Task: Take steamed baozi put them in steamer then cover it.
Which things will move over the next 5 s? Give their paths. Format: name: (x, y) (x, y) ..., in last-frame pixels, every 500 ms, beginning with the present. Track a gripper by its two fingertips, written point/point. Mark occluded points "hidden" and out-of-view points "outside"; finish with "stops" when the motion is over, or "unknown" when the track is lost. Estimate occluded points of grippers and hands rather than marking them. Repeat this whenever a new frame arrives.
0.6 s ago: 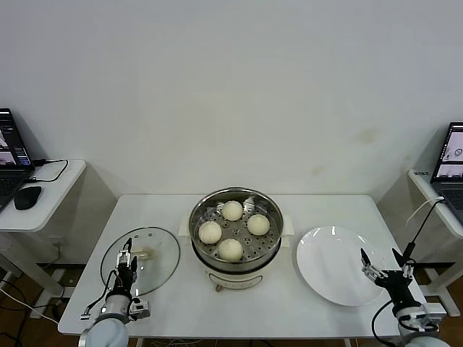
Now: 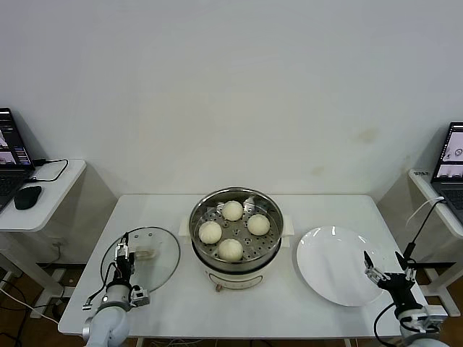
glass lid with cream handle: (140, 261) (139, 260) (137, 260) (131, 257) (122, 253) (117, 246) (128, 231) (169, 225) (206, 220) (237, 215) (242, 220)
robot's left gripper: (129, 234)/(135, 251) (128, 231)/(134, 248) (128, 235)/(132, 246) (129, 241)/(130, 243) (124, 239)/(125, 241) (104, 226)/(105, 228) (113, 209)/(114, 211) (151, 201)/(152, 203) (195, 194)/(196, 196) (228, 189)/(228, 191) (237, 192)/(237, 194)
robot's right gripper: (400, 256)/(370, 254) (400, 258)/(370, 256) (400, 259)/(370, 257) (401, 259)/(371, 257) (399, 253)/(369, 251) (396, 250)/(366, 246) (392, 253)/(362, 250) (388, 260)/(358, 257) (384, 268)/(353, 265) (379, 273)/(349, 270) (378, 275)/(348, 271)

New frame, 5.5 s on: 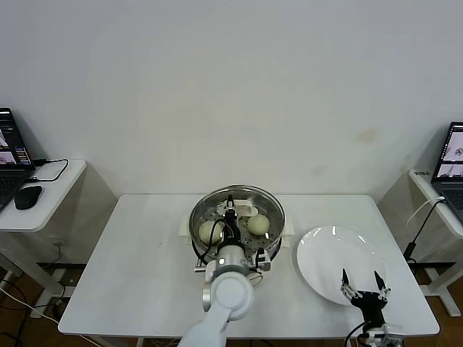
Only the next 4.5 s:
robot's left gripper: (234, 196)/(234, 198) (233, 199)/(233, 201) (233, 201)/(234, 203) (234, 197)/(236, 207) (233, 198)/(239, 219) (197, 190)/(216, 213) (141, 218)/(174, 232) (135, 268)/(167, 276) (129, 276)/(162, 283) (124, 269)/(157, 275)
robot's right gripper: (378, 275)/(348, 272) (379, 276)/(349, 272) (380, 276)/(350, 272) (382, 275)/(352, 272) (389, 273)/(358, 270) (378, 266)/(348, 265) (357, 256)/(329, 258) (352, 263)/(324, 264) (353, 267)/(324, 269) (363, 267)/(333, 266)

